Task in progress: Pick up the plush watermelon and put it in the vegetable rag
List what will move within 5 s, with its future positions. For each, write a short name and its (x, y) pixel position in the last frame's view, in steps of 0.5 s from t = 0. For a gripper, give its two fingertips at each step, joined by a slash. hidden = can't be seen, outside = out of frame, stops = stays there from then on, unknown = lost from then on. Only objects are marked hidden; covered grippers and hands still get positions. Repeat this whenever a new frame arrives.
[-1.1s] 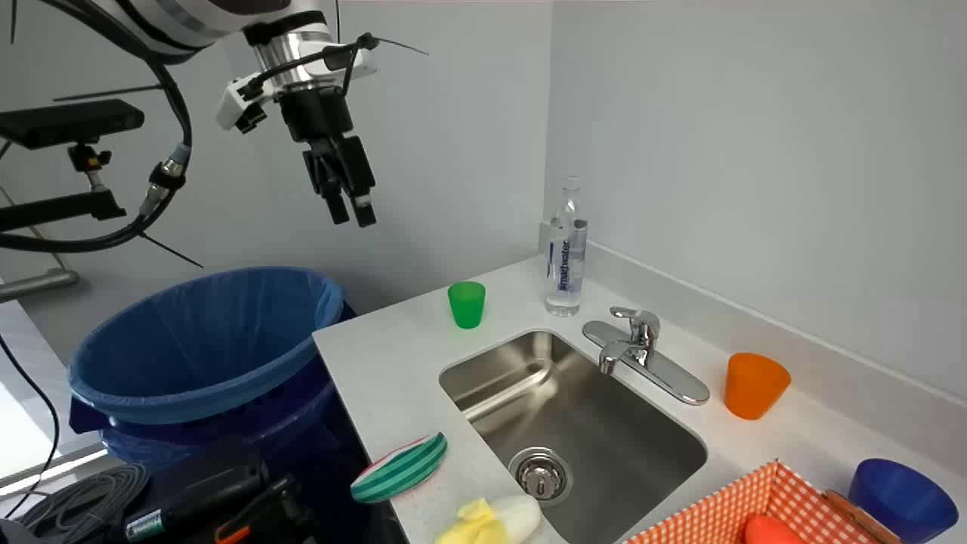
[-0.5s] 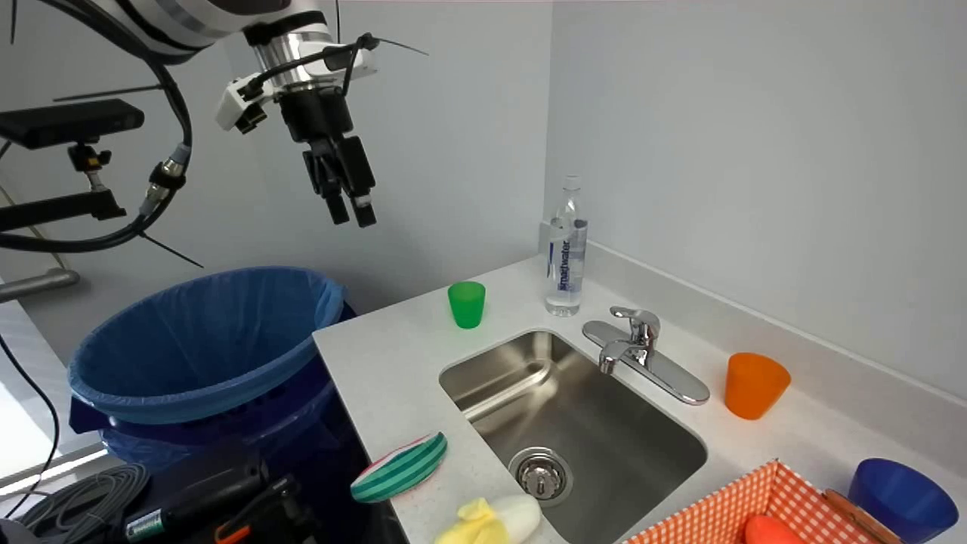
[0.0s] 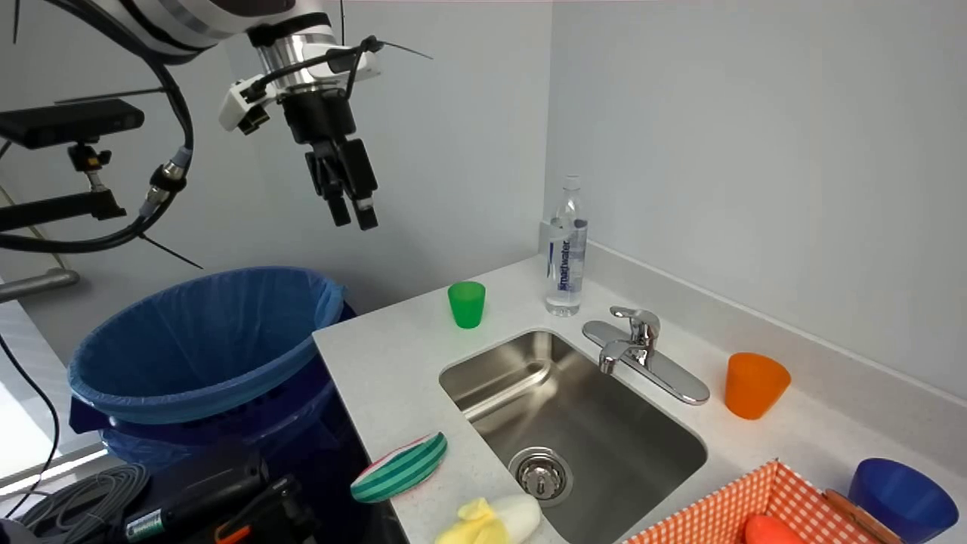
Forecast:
gripper: (369, 228)/(345, 224) (369, 255)/(346, 250) (373, 309)/(354, 294) (372, 366)/(357, 347) (378, 423)/(365, 399) (383, 447)/(370, 423) (398, 422)/(388, 396) (399, 419)/(388, 392) (401, 431)/(393, 404) (405, 474)/(401, 446) (412, 489)/(407, 464)

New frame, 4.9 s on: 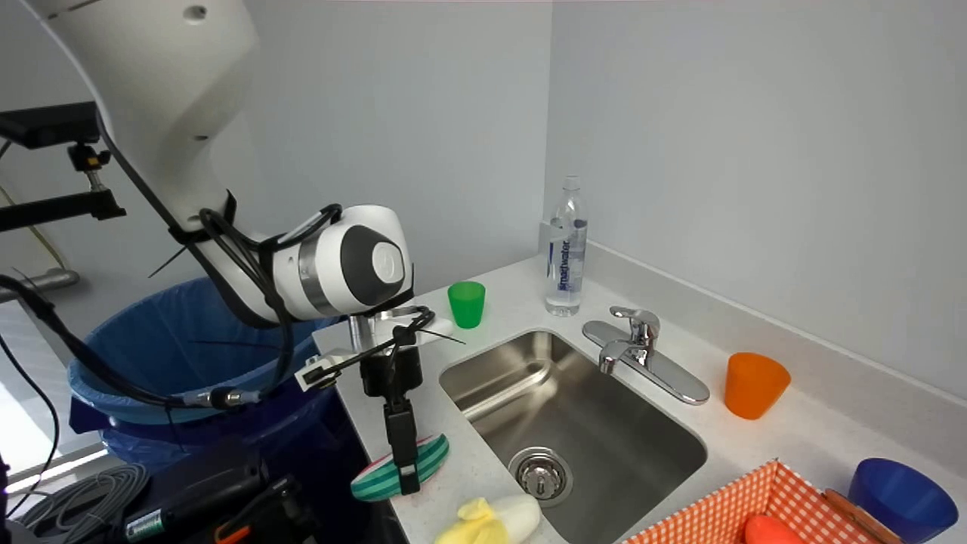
plush watermelon: (399, 468) (425, 447) (450, 425) (505, 412) (559, 399) (624, 417) (691, 459) hidden hidden hidden hidden
gripper: (411, 489)/(405, 462) (429, 473)/(425, 461) (460, 430)/(459, 427) (511, 407)/(510, 404) (570, 407)/(568, 403) (634, 423)/(632, 419) (700, 470)/(698, 465) outside/(760, 542) outside outside (751, 542)/(736, 489)

